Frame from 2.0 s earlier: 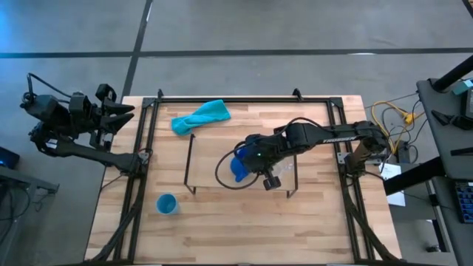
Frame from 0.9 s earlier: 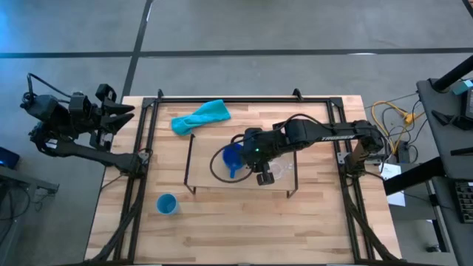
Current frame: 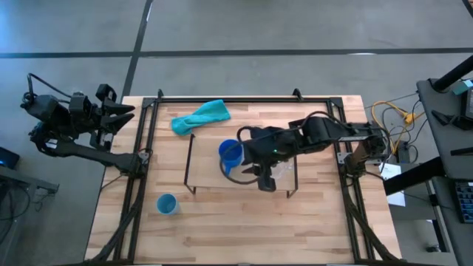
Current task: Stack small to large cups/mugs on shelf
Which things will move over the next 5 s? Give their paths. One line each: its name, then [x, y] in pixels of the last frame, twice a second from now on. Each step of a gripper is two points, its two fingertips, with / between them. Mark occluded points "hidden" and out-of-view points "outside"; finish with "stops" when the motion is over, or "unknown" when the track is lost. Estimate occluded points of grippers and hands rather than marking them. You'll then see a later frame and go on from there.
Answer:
dark blue mug: [231, 154] [231, 154] [231, 154] [231, 154] [231, 154] [232, 154] [234, 155] [243, 157] [248, 158] stops
robot's left gripper: [145, 112]/[144, 118] [145, 112]/[144, 118] [146, 114]/[145, 120] [181, 133]/[181, 138] [204, 139]/[205, 143] [213, 141]/[214, 145] [220, 149]/[221, 153] [235, 160]/[235, 164] [236, 164]/[236, 168] [203, 153]/[202, 158] [184, 160]/[184, 165]
robot's right gripper: [243, 171]/[242, 165] [242, 181]/[242, 176] [241, 183]/[241, 178] [238, 183]/[238, 178] [242, 180]/[242, 176] [248, 176]/[248, 172] [248, 179]/[249, 174] [250, 178]/[250, 174] [253, 178]/[253, 174] [251, 180]/[251, 176] [238, 185]/[238, 181]

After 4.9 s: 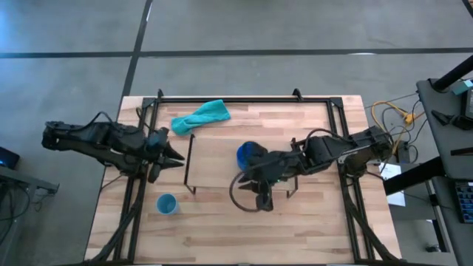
light blue cup: [168, 204] [168, 204] [168, 204] [168, 204] [168, 204] [168, 205] [169, 205] [170, 206] [174, 197] [190, 172] [202, 156]
robot's left gripper: [184, 160]/[184, 164] [180, 170]/[178, 174] [160, 185]/[159, 188] [160, 187]/[159, 191] [167, 190]/[167, 194] [169, 194]/[168, 198] [170, 194]/[169, 198] [170, 197]/[170, 197] [168, 186]/[168, 186] [190, 167]/[190, 167] [197, 143]/[197, 143]

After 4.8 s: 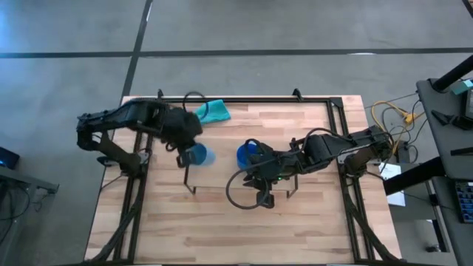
robot's left gripper: [197, 145]/[197, 145] [201, 146]/[201, 146] [207, 147]/[207, 147] [207, 148]/[207, 148] [205, 150]/[205, 150] [205, 150]/[205, 150] [205, 149]/[205, 150] [206, 148]/[206, 151] [209, 145]/[209, 148] [211, 133]/[211, 136] [210, 132]/[210, 135]
robot's right gripper: [244, 184]/[244, 181] [244, 184]/[244, 181] [244, 184]/[244, 181] [244, 184]/[244, 181] [244, 184]/[244, 181] [244, 184]/[244, 181] [244, 184]/[244, 181] [244, 184]/[244, 181] [244, 184]/[244, 180] [247, 173]/[247, 170] [250, 167]/[250, 164]

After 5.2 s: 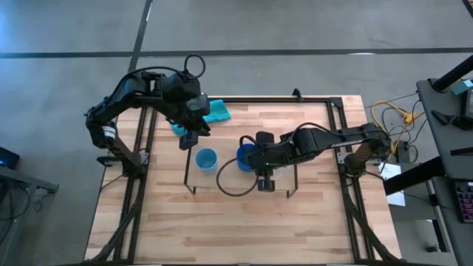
dark blue mug: [248, 158] [248, 158] [248, 158] [250, 159] [249, 162] [243, 167] [241, 160] stops
robot's left gripper: [210, 131]/[210, 135] [210, 131]/[210, 134] [211, 130]/[211, 134] [212, 130]/[212, 133] [212, 130]/[212, 133] [212, 130]/[212, 133] [212, 130]/[211, 133] [212, 130]/[211, 133] [208, 129]/[208, 132] [186, 125]/[185, 129] [156, 115]/[156, 118]
robot's right gripper: [250, 167]/[250, 164] [251, 169]/[251, 163] [250, 166]/[250, 162] [250, 168]/[250, 166] [250, 168]/[250, 168] [247, 177]/[247, 177] [244, 171]/[244, 170] [244, 171]/[243, 169] [244, 169]/[243, 166] [256, 156]/[256, 153] [276, 152]/[275, 150]

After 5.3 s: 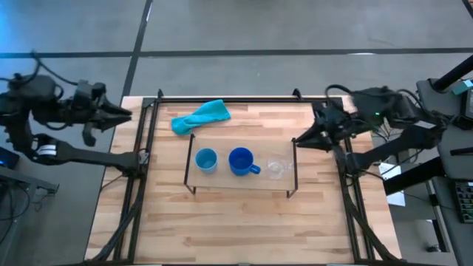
robot's left gripper: [146, 115]/[146, 118] [132, 122]/[131, 125] [127, 128]/[126, 130] [135, 133]/[134, 136] [150, 138]/[149, 140] [170, 146]/[169, 149] [178, 154]/[177, 156] [180, 158]/[178, 160] stops
robot's right gripper: [294, 146]/[293, 143] [307, 152]/[306, 150] [313, 157]/[311, 155] [310, 162]/[309, 160] [305, 167]/[304, 165] [306, 166]/[305, 165] [306, 167]/[304, 165] [303, 164]/[302, 162] stops

